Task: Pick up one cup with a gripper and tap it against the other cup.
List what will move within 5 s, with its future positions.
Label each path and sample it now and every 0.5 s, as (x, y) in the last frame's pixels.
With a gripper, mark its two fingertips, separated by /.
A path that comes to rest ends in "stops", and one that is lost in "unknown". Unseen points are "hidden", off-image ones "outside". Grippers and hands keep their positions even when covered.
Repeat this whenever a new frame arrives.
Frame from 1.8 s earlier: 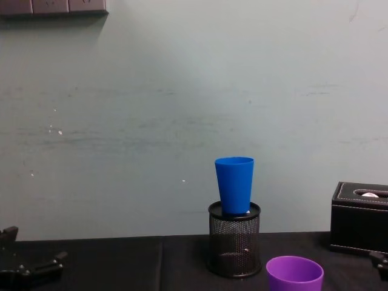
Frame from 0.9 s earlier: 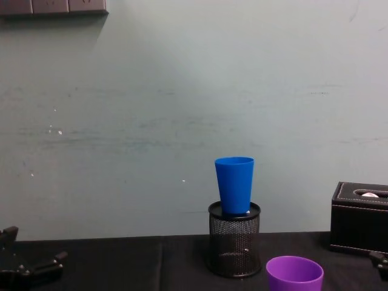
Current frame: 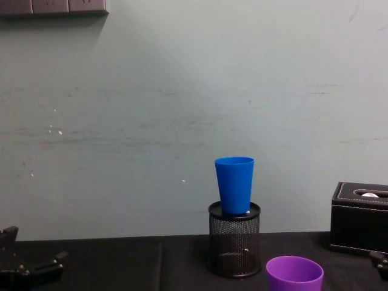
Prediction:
robot's right gripper: (375, 259)/outside (371, 263)/outside (357, 266)/outside (344, 288)/(383, 257) outside/(360, 273) outside/(349, 272) outside/(334, 271) outside/(318, 270) outside/(306, 265) (266, 290)/(303, 264) (270, 287)/(299, 266)

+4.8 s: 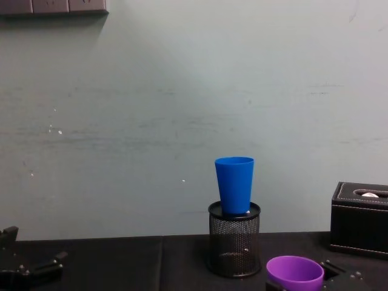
purple plastic cup: (293, 290) (294, 290) (294, 290) (293, 290) (293, 289) (296, 275) (298, 255) (292, 237) (282, 219) (272, 202) (267, 190)
robot's right gripper: (267, 289)/(301, 265) (270, 286)/(298, 266) (271, 286)/(298, 266) (271, 286)/(298, 266) (271, 286)/(298, 266) (273, 266)/(301, 249) (276, 239)/(306, 226) (268, 223)/(299, 212) (256, 204)/(285, 193) (250, 185)/(278, 175) (247, 173)/(275, 163)

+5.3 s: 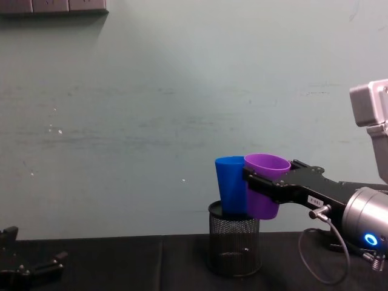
purple plastic cup: (266, 186) (262, 185) (259, 184) (259, 184) (261, 186) (266, 193) (272, 190) (271, 190) (274, 198) (280, 216) (289, 238)
robot's right gripper: (245, 172)/(272, 162) (242, 171)/(269, 162) (240, 171)/(266, 161) (240, 170)/(266, 161) (241, 172)/(268, 163) (244, 180)/(271, 169) (249, 176)/(278, 165) (249, 176)/(277, 165) (250, 181)/(278, 169) (258, 201)/(286, 190) (266, 223)/(295, 210)

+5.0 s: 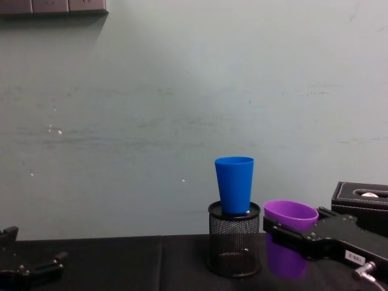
purple plastic cup: (289, 238) (292, 257) (292, 259) (288, 271) (285, 283) (285, 287) stops
robot's right gripper: (266, 223)/(295, 210) (269, 242)/(297, 229) (267, 245)/(295, 231) (266, 264)/(293, 246) (263, 276)/(289, 257) (263, 278)/(289, 260) (262, 281)/(289, 263) stops

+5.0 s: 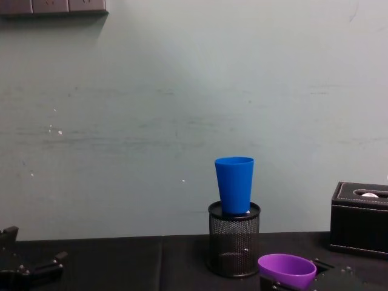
robot's right gripper: (263, 282)/(290, 265) (263, 282)/(290, 265) (263, 282)/(290, 265) (263, 282)/(290, 265) (260, 285)/(293, 263) (259, 286)/(295, 262) (253, 281)/(289, 255) (256, 262)/(292, 238) (264, 239)/(301, 219) (291, 226)/(333, 215) (308, 235)/(352, 225)

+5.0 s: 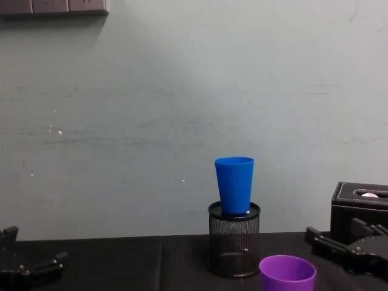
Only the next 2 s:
robot's right gripper: (308, 235)/(352, 225) (321, 250)/(367, 241) (330, 261)/(375, 251) stops

